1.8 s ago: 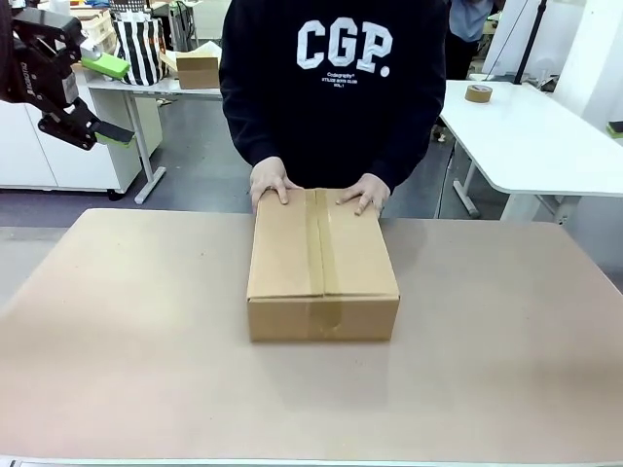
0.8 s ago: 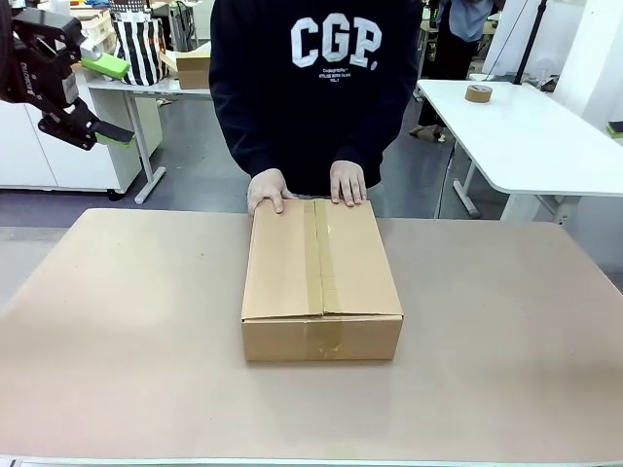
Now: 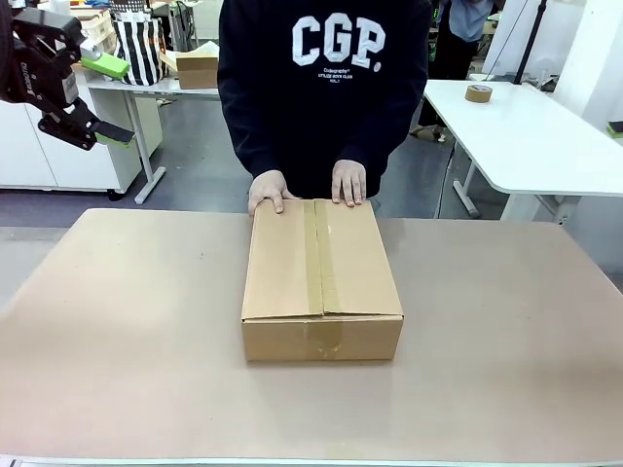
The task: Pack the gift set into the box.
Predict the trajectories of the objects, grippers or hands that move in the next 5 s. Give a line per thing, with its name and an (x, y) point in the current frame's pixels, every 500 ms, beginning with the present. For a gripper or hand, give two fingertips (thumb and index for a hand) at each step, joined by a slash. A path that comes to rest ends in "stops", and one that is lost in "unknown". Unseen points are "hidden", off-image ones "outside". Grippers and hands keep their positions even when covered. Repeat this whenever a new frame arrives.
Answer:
robot's left gripper: (127, 75)/(134, 136) (148, 109)/(143, 153) (216, 191)/(203, 176) (216, 191)/(204, 176) (266, 207)/(273, 178) (240, 264)/(264, 228) (261, 277)/(274, 241) (270, 283)/(279, 251) stops
robot's right gripper: (612, 127)/outside (585, 127)/(611, 55) (452, 166)/(475, 148) (458, 165)/(481, 149) (399, 191)/(413, 213) (358, 235)/(371, 266) (362, 237)/(367, 263) (348, 260)/(355, 288) stops

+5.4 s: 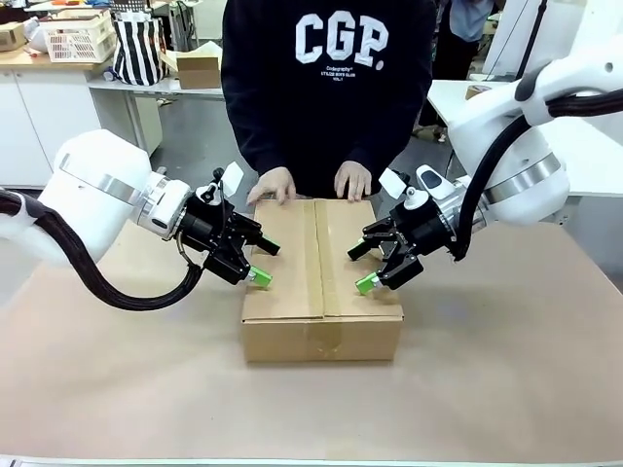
roll of brown packing tape: (478, 93) (478, 93) (478, 93) (478, 93) (488, 83) (474, 79) (415, 91) (369, 108) (348, 121) (332, 130) (320, 146)
hand on the left: (293, 198)/(281, 203) outside (389, 201)/(384, 210) outside outside (398, 163)/(390, 177) (391, 110)/(393, 122) (371, 84)/(377, 93) (349, 91)/(354, 96) (330, 112)/(339, 124) (329, 134)/(340, 150)
hand on the right: (336, 189)/(340, 197) (377, 176)/(383, 187) (394, 147)/(393, 157) (456, 93)/(465, 95) (481, 77)/(492, 74) (467, 79)/(475, 68) (419, 85)/(418, 85) (380, 96)/(376, 106) (359, 107)/(358, 117) (334, 104)/(343, 118) (320, 118)/(335, 136)

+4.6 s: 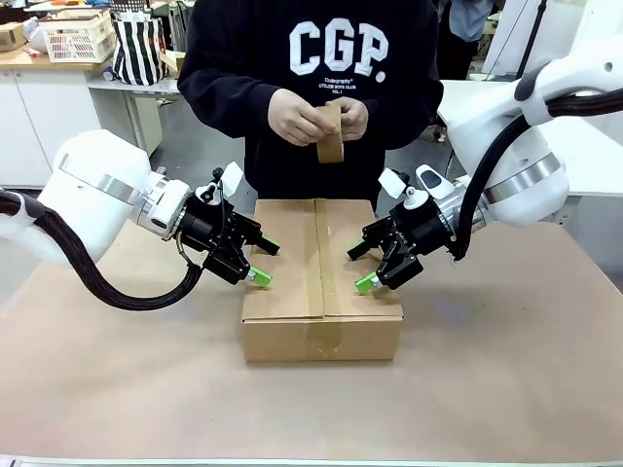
roll of brown packing tape: (329, 132) (317, 150) (316, 163) (320, 184) (321, 195) (322, 203) (321, 203) (321, 201) (319, 192) (316, 183) (314, 177)
hand on the left: (326, 116)/(336, 129) (330, 138)/(342, 155) (329, 195)/(344, 205) (335, 292)/(346, 305) (334, 331)/(343, 345) (332, 349)/(338, 364) (331, 346)/(330, 361) (336, 336)/(322, 350) (332, 283)/(324, 302) (328, 229)/(325, 254) (325, 188)/(326, 215)
hand on the right: (329, 103)/(340, 118) (318, 122)/(334, 141) (311, 134)/(327, 152) (320, 159)/(334, 174) (322, 174)/(337, 186) (322, 185)/(337, 195) (320, 187)/(336, 196) (320, 184)/(335, 194) (318, 173)/(332, 185) (315, 161)/(329, 176) (313, 154)/(327, 170)

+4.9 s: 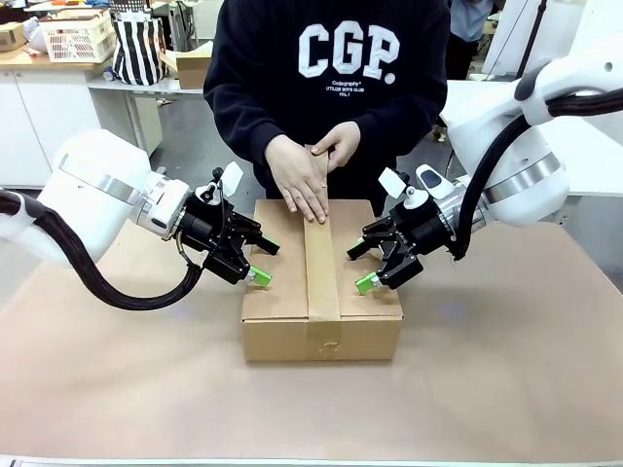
roll of brown packing tape: (314, 175) (313, 183) (313, 190) (313, 197) (311, 199) (315, 197) (330, 191) (357, 185) (378, 180) (395, 178) (405, 185)
hand on the left: (325, 187)/(326, 215) (322, 192)/(326, 217) (321, 196)/(326, 217) (322, 195)/(326, 215) (320, 197)/(327, 215) (324, 195)/(328, 212) (332, 193)/(328, 212) (327, 182)/(324, 202) (339, 243)/(334, 267) (343, 296)/(338, 326) (337, 262)/(328, 286)
hand on the right: (313, 152)/(327, 168) (311, 162)/(325, 176) (310, 171)/(324, 184) (310, 182)/(321, 192) (307, 179)/(320, 193) (308, 172)/(324, 189) (322, 167)/(339, 185) (348, 161)/(366, 177) (374, 158)/(388, 174) (390, 159)/(403, 175) (396, 167)/(412, 180)

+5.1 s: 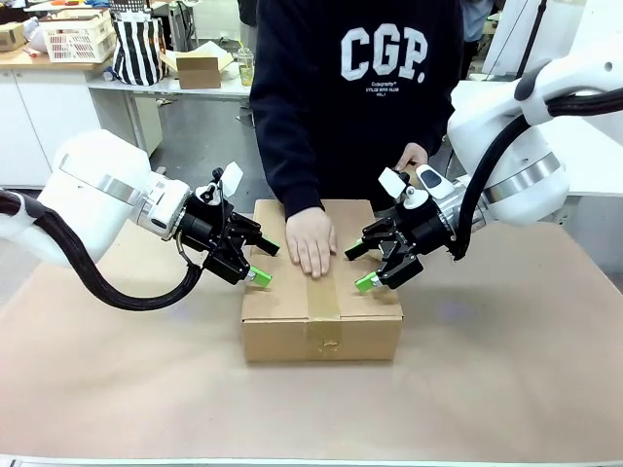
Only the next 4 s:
roll of brown packing tape: (407, 187) (400, 199) (395, 206) hidden hidden hidden hidden hidden hidden
hand on the left: (335, 251)/(325, 273) (317, 218)/(308, 231) (306, 197)/(297, 206) outside outside outside outside (255, 213)/(247, 225) (254, 214)/(245, 226)
hand on the right: (397, 169)/(414, 181) (393, 186)/(405, 198) (388, 199)/(397, 211) (384, 206)/(393, 217) (385, 209)/(395, 220) (386, 212)/(397, 222) (390, 218)/(402, 227) stops
robot's left gripper: (270, 282)/(279, 252) (270, 282)/(279, 252) (270, 282)/(279, 252) (270, 282)/(279, 252) (270, 282)/(279, 252) (282, 258)/(292, 233) (277, 192)/(287, 209) (148, 97)/(168, 155) (121, 87)/(143, 146)
robot's right gripper: (347, 260)/(357, 287) (347, 259)/(357, 286) (347, 259)/(357, 286) (347, 259)/(357, 286) (347, 259)/(357, 286) (354, 246)/(360, 268) (431, 220)/(434, 204) (535, 193)/(554, 153) (532, 196)/(549, 156)

